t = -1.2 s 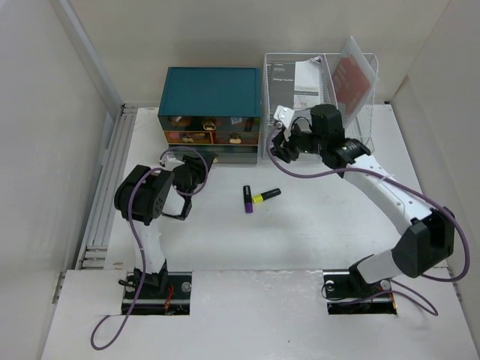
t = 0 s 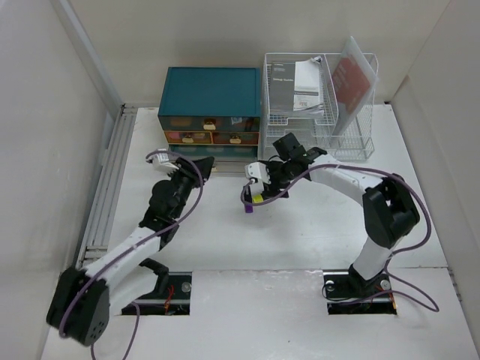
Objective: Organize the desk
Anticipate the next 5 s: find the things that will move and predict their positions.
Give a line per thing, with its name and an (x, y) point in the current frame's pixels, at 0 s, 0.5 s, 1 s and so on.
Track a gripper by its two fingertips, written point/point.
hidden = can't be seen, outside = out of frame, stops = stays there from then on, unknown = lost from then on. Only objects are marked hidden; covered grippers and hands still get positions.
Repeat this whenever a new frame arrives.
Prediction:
black highlighter with yellow cap: (266, 196) (265, 196) (251, 184) (243, 176) hidden (241, 159) (241, 159) (241, 159) (241, 159) (241, 159) hidden
black highlighter with purple cap: (247, 199) (247, 199) (246, 199) (245, 200) (245, 200) (245, 200) (245, 200) (245, 200) (244, 199) (238, 189) (215, 160)
robot's left gripper: (207, 158)/(211, 156) (168, 141)/(184, 141) (151, 166)/(174, 167) (155, 165)/(179, 167) stops
robot's right gripper: (270, 197)/(266, 178) (268, 204)/(265, 192) (262, 198)/(261, 193) (236, 158)/(237, 151) (238, 162)/(241, 147) (237, 169)/(238, 168) (250, 204)/(253, 200) (241, 206)/(248, 200) (244, 201)/(249, 198) (239, 195)/(244, 190) (220, 155)/(223, 148)

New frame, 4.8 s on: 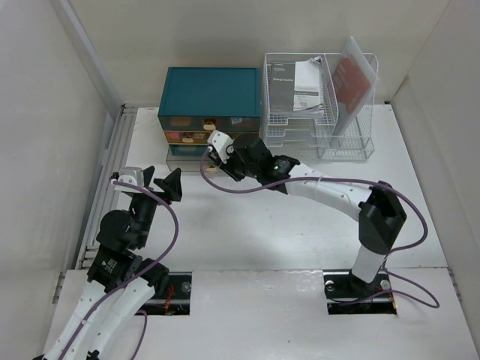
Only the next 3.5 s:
teal organizer's wide translucent drawer: (213, 146) (213, 146) (213, 146) (213, 146) (213, 141) (214, 133) stops
robot's right gripper: (225, 168)/(229, 162) (225, 157)/(227, 150) (230, 151)/(235, 136) (223, 161)/(223, 161) (226, 165)/(226, 165) (239, 152)/(239, 152) (240, 154)/(240, 154) (231, 185)/(229, 158)

